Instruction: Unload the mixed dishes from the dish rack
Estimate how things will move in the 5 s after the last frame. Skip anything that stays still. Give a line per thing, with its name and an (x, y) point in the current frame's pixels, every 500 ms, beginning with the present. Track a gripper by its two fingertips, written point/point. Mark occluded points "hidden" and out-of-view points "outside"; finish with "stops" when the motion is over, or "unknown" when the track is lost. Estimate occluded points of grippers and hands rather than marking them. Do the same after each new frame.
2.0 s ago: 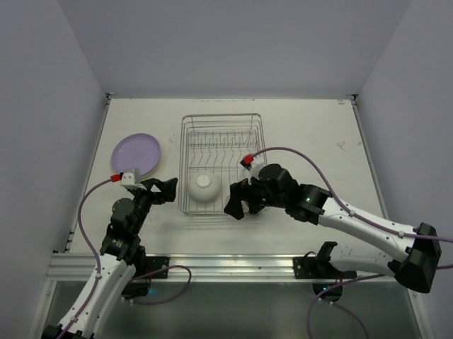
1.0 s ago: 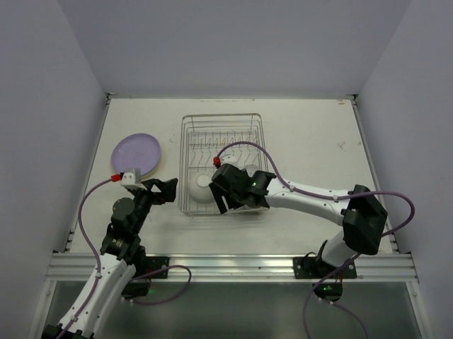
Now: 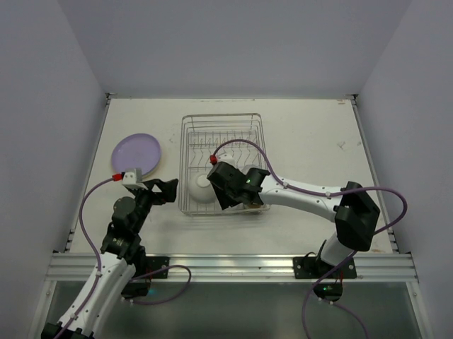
small clear glass: hidden (231, 181) (227, 186) (220, 189) (212, 192) (210, 192) (210, 191) (207, 185) (188, 171) (160, 174) hidden
robot's left gripper: (155, 180)/(176, 179) (158, 174)/(178, 175) (176, 173)/(190, 181) (194, 183)/(197, 196) (200, 190)/(198, 204) (204, 195)/(203, 200) (203, 195)/(203, 196) (199, 191)/(199, 191) (186, 179)/(187, 179) (161, 176)/(162, 176) (161, 181)/(161, 181)
robot's right gripper: (224, 201)/(236, 195) (223, 181)/(235, 177) (229, 184)/(238, 181) (231, 188)/(234, 182) (223, 190)/(225, 185) (219, 192)/(221, 186) (219, 192)/(220, 185) (222, 196)/(226, 182) (239, 186)/(253, 177) (265, 186)/(285, 187) (279, 184)/(300, 190)

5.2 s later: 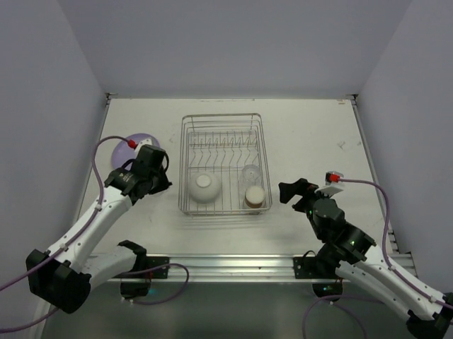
robot's left gripper: (165, 184)/(165, 184) (153, 191)/(153, 191) (141, 196)/(153, 188) (137, 197)/(156, 183) (134, 183)/(155, 168) (146, 177)/(168, 170) (154, 170)/(175, 170) stops
robot's right gripper: (281, 183)/(301, 189) (280, 184)/(301, 189) (281, 183)/(302, 189) (280, 184)/(301, 189) (271, 187)/(292, 188) (250, 177)/(274, 175) (242, 172)/(268, 169) (239, 178)/(264, 173) (238, 179)/(263, 174) (239, 175)/(261, 172) (242, 173)/(260, 171)

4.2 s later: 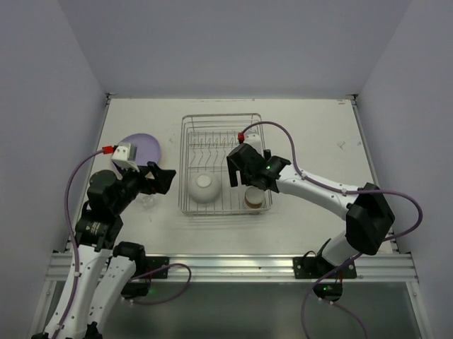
large clear glass: hidden hidden hidden (247, 168) (236, 160) (232, 169) (224, 175) (210, 176) (201, 170) (192, 163) (182, 157)
robot's left gripper: (151, 167)/(174, 170) (154, 168)/(177, 172) (150, 168)/(174, 171) (146, 169)/(170, 171) (164, 166)/(183, 174) (187, 173)/(188, 187) (189, 174)/(185, 188) (195, 176)/(189, 189) (194, 177)/(191, 183) (193, 180)/(193, 180) (176, 163)/(176, 164)
robot's right gripper: (237, 177)/(261, 173) (241, 174)/(262, 171) (242, 173)/(259, 170) (238, 162)/(255, 161) (236, 155)/(248, 152) (242, 169)/(247, 158) (235, 174)/(239, 163) (219, 176)/(225, 165) (214, 175)/(219, 164) (214, 176)/(218, 164) (214, 173)/(226, 159)

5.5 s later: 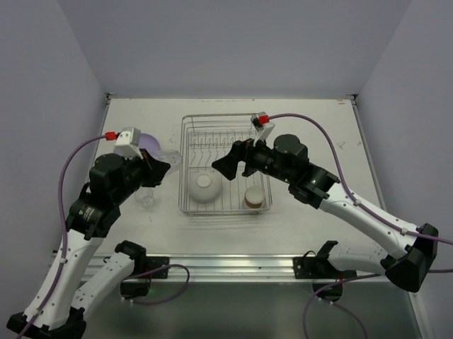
large clear glass: (166, 162) (151, 163) hidden (161, 176) (161, 178) (160, 179) (160, 179) (160, 179) hidden (160, 179) (160, 179)
robot's left gripper: (168, 164)/(169, 164) (154, 164)/(154, 164) (159, 162)/(160, 162) (165, 168)/(165, 168) (167, 175)/(167, 175) (166, 177)/(171, 177) (154, 165)/(170, 166) (156, 153)/(182, 156) (182, 160)/(206, 166) (212, 171)/(235, 183) (235, 175)/(255, 191)
robot's right gripper: (213, 163)/(232, 154) (216, 165)/(236, 156) (219, 162)/(239, 154) (226, 160)/(247, 152) (230, 160)/(251, 152) (234, 160)/(254, 152) (237, 168)/(258, 160) (248, 175)/(270, 169) (264, 173)/(286, 170) (281, 172)/(304, 173) (285, 170)/(307, 173)

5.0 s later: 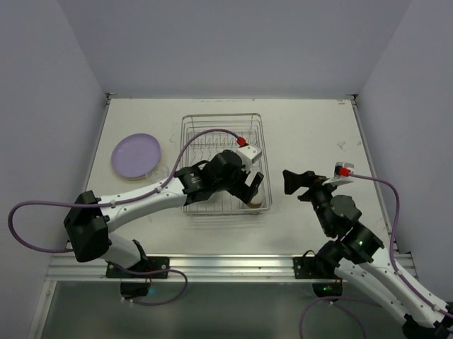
white cup with brown band: (254, 197) (254, 197) (254, 197) (253, 196) (247, 186) (242, 168) (246, 165) (251, 168) (251, 169) (252, 171) (255, 175)
robot's left gripper: (237, 176)/(257, 192) (245, 182)/(263, 200) (246, 186)/(263, 204) (249, 188)/(261, 201) (236, 171)/(251, 181) (228, 158)/(243, 166) (231, 155)/(244, 165) (237, 158)/(247, 169) (233, 155)/(243, 167) (239, 161)/(247, 173) (242, 163)/(247, 177)
robot's right gripper: (285, 170)/(307, 173) (285, 171)/(307, 173) (287, 171)/(308, 174) (288, 171)/(310, 174) (288, 171)/(310, 174) (273, 177)/(293, 174) (267, 190)/(276, 178) (262, 193)/(266, 180) (263, 193)/(267, 180) (260, 194)/(262, 181) (262, 190)/(262, 190)

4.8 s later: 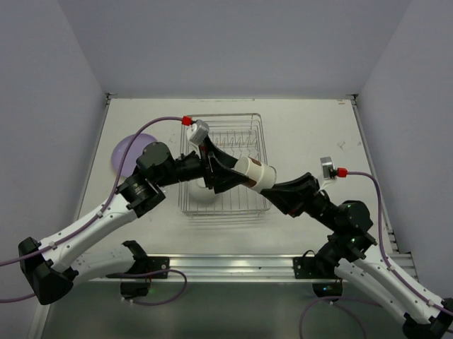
white cup with brown band: (255, 174) (255, 177) (258, 175) (275, 161) (285, 149) (285, 138) (286, 131) (292, 137) (292, 140) stops
robot's left gripper: (242, 162)/(248, 176) (242, 164)/(247, 178) (233, 157)/(244, 175) (211, 152)/(229, 166) (206, 154)/(227, 167) (202, 156)/(224, 168) (200, 158)/(222, 170) (200, 159)/(223, 171) (201, 159)/(224, 171) (201, 159)/(223, 171) (196, 159)/(220, 170)
robot's right gripper: (262, 190)/(262, 187) (262, 192)/(262, 191) (262, 190)/(262, 190) (276, 172)/(276, 172) (282, 154)/(282, 154) (284, 144)/(285, 144) (281, 131)/(281, 131) (286, 137)/(286, 137) (284, 141)/(288, 140) (282, 133)/(291, 133) (286, 133)/(300, 134)

